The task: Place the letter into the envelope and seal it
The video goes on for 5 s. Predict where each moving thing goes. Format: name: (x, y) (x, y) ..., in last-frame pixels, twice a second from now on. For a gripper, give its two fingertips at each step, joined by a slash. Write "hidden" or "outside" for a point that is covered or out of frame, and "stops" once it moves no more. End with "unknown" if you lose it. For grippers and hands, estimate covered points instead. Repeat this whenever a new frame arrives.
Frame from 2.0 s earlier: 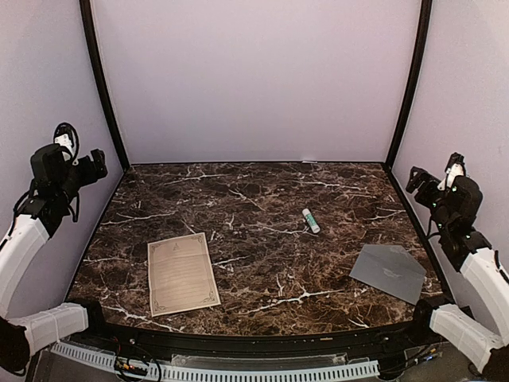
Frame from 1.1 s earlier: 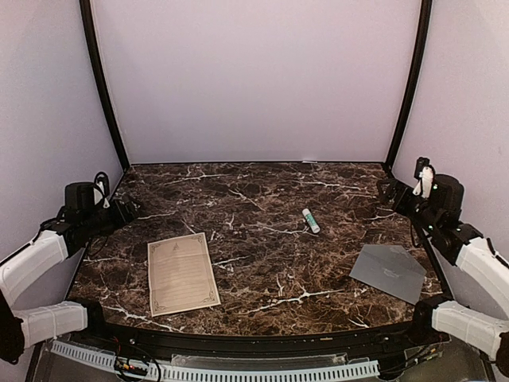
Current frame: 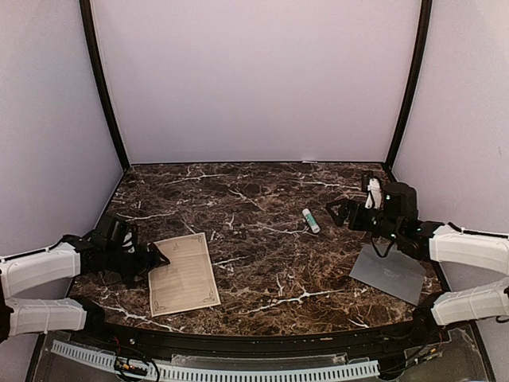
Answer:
cream letter sheet: (182, 273) (214, 269) (241, 266) (243, 266) (243, 266) (242, 264) (242, 260) (235, 259) (231, 258) (232, 260) (223, 260)
robot's left gripper: (149, 279)/(169, 262) (174, 277)/(192, 260) (206, 270)/(224, 256) (208, 227)/(231, 219) (223, 223)/(244, 216) (224, 226)/(244, 218) (218, 236)/(238, 229) (201, 256)/(222, 249) (198, 262)/(218, 253) (200, 262)/(220, 253) (194, 256)/(215, 248)
robot's right gripper: (327, 205)/(350, 209) (317, 208)/(340, 210) (276, 237)/(298, 240) (244, 285)/(266, 282) (237, 306)/(260, 301) (237, 310)/(261, 305) (242, 291)/(267, 289) (245, 265)/(269, 266) (241, 260)/(263, 261) (235, 261)/(252, 263) (242, 263)/(251, 265)

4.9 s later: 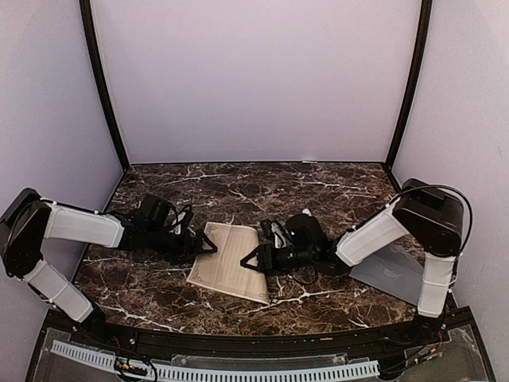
cream letter sheet: (231, 260) (164, 259) (113, 259) (113, 259) (113, 259) (116, 255) (150, 246) (172, 248) (192, 252) (199, 253) (200, 253)
robot's left gripper: (195, 258)/(216, 249) (180, 232)/(199, 222) (155, 239)/(179, 229) (96, 247)/(118, 227) (82, 256)/(100, 234) (92, 256)/(109, 235) (127, 243)/(148, 227) (168, 248)/(191, 234) (159, 243)/(182, 231) (167, 249)/(187, 237) (169, 249)/(189, 237)
robot's right gripper: (241, 263)/(252, 266) (241, 253)/(247, 254) (237, 250)/(249, 250) (234, 247)/(247, 246) (237, 251)/(251, 248) (240, 252)/(254, 250) (239, 250)/(253, 248) (235, 247)/(250, 247) (226, 236)/(244, 239) (222, 239)/(238, 243) (216, 239)/(230, 244)

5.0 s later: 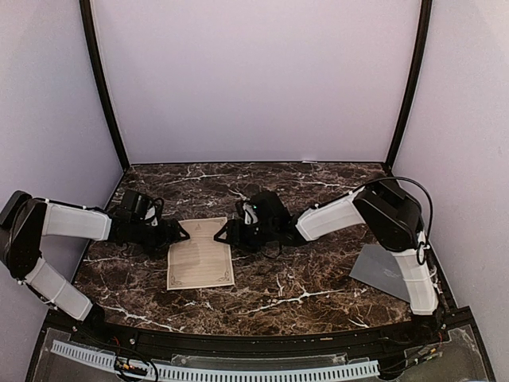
cream letter sheet: (200, 253) (200, 251) (200, 251) (220, 202) (229, 164) (227, 163) (226, 166) (225, 168) (224, 171) (225, 186) (229, 208)
robot's left gripper: (169, 249)/(189, 237) (170, 249)/(190, 237) (170, 250)/(190, 237) (162, 205)/(181, 196) (182, 165)/(185, 164) (202, 161)/(195, 164) (200, 168)/(197, 169) (198, 168)/(197, 169) (197, 170)/(197, 170) (197, 182)/(197, 182) (206, 205)/(206, 205)
robot's right gripper: (216, 239)/(230, 245) (218, 242)/(225, 247) (224, 243)/(224, 243) (233, 192)/(233, 192) (252, 156)/(252, 156) (255, 159)/(255, 159) (261, 157)/(261, 157) (260, 162)/(261, 161) (246, 176)/(249, 172) (294, 135)/(307, 132) (281, 144)/(297, 143)

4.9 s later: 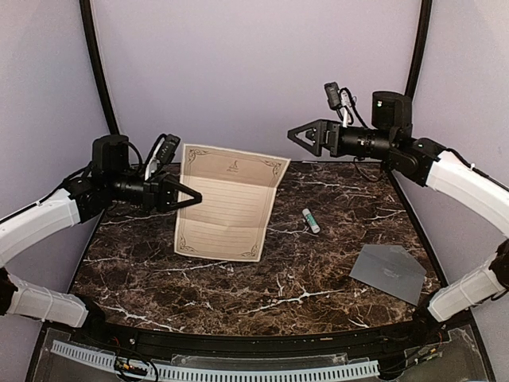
cream letter sheet: (227, 204) (235, 219) (242, 234) (240, 235) (241, 238) (241, 242) (243, 221) (248, 182) (248, 154) (241, 155) (240, 158)
robot's left gripper: (201, 198)/(201, 199) (216, 212)/(216, 213) (219, 214)/(219, 214) (221, 214)/(221, 214) (222, 218)/(222, 218) (224, 221)/(224, 222) (220, 205)/(218, 217) (190, 171)/(192, 184) (202, 166)/(201, 176) (221, 168)/(217, 174) (224, 167)/(223, 169)
robot's right gripper: (289, 135)/(306, 135) (261, 184)/(270, 179) (251, 205)/(256, 200) (247, 211)/(248, 208) (244, 220)/(244, 218) (244, 219)/(244, 219) (252, 207)/(253, 207) (268, 162)/(268, 162) (270, 132)/(270, 131) (261, 138)/(261, 138) (261, 137)/(261, 137)

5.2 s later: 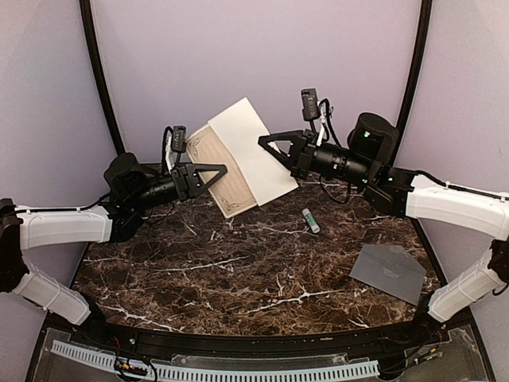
cream letter sheet: (240, 159) (241, 161) (259, 151) (238, 160) (226, 166) (225, 172) (233, 167) (239, 162) (240, 161) (240, 162) (239, 165)
robot's left gripper: (225, 168)/(225, 169) (228, 168)/(230, 168) (199, 164)/(202, 167) (193, 171)/(199, 171) (219, 175)/(218, 181) (221, 173)/(217, 180) (224, 172)/(219, 179) (226, 168)/(222, 172) stops
robot's right gripper: (259, 140)/(260, 140) (259, 141)/(259, 141) (277, 137)/(277, 137) (265, 139)/(265, 139) (253, 143)/(253, 143) (248, 149)/(248, 149) (249, 146)/(249, 146) (245, 151)/(245, 151) (245, 150)/(245, 150) (247, 149)/(247, 149) (245, 155)/(245, 154)

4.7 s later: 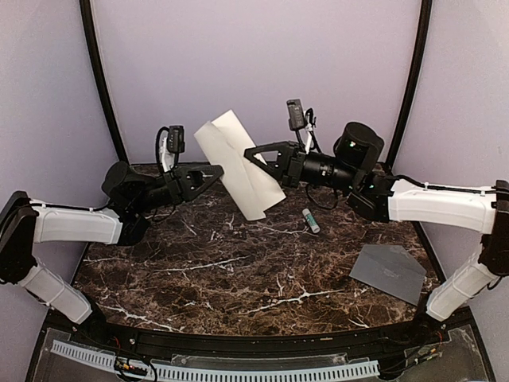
cream letter sheet: (239, 164) (239, 166) (239, 167) (238, 167) (231, 160) (223, 154) (218, 152) (231, 181) (240, 200) (242, 205) (245, 203)
robot's left gripper: (226, 167)/(222, 170) (224, 168)/(223, 169) (224, 168)/(223, 168) (222, 169)/(222, 169) (215, 162)/(215, 162) (212, 159)/(212, 159) (202, 155)/(202, 155) (217, 180)/(217, 181) (226, 198)/(226, 199) (229, 203)/(229, 203) (231, 202)/(227, 208)
robot's right gripper: (246, 153)/(246, 153) (245, 155)/(245, 155) (251, 157)/(254, 155) (274, 154)/(281, 149) (260, 187)/(270, 182) (238, 198)/(248, 194) (268, 189)/(283, 186) (257, 167)/(271, 159) (237, 189)/(244, 181) (233, 182)/(234, 180) (240, 172)/(240, 172)

